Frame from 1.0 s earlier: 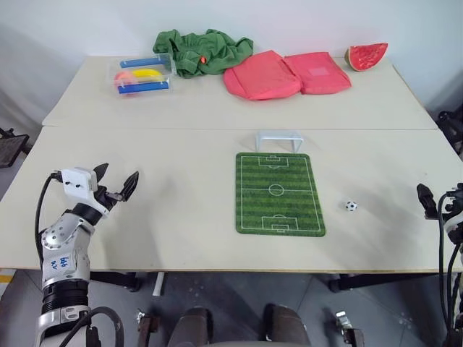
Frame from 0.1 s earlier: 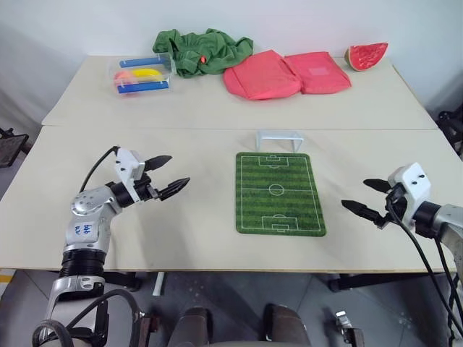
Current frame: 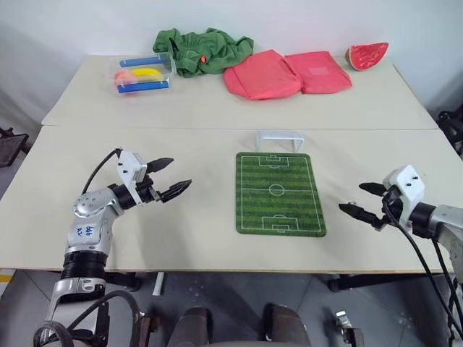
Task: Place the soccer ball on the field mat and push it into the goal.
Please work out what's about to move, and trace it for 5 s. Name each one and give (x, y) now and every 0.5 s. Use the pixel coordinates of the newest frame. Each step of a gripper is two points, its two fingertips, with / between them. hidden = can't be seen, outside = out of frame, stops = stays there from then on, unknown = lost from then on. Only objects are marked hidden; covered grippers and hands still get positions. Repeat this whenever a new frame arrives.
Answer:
small black-and-white soccer ball: (351, 206) (348, 204) (339, 196) (313, 205) (287, 214) (271, 219) (271, 218) (272, 216) (268, 200) (273, 151) (276, 139)
left gripper: (174, 159)/(192, 180) (172, 164)/(190, 185) (174, 172)/(191, 194) (179, 181)/(192, 207) (183, 190)/(194, 219) (187, 194)/(195, 225) (187, 191)/(197, 222) (189, 193)/(197, 224) (190, 191)/(196, 223) (188, 184)/(196, 214) (150, 165)/(167, 187)
right gripper: (359, 186)/(339, 205) (349, 192)/(337, 205) (333, 190)/(328, 199) (306, 200)/(305, 209) (280, 210)/(281, 220) (263, 214)/(266, 228) (261, 210)/(265, 229) (260, 225)/(262, 229) (260, 206)/(260, 210) (292, 149)/(292, 152) (333, 164)/(325, 181)

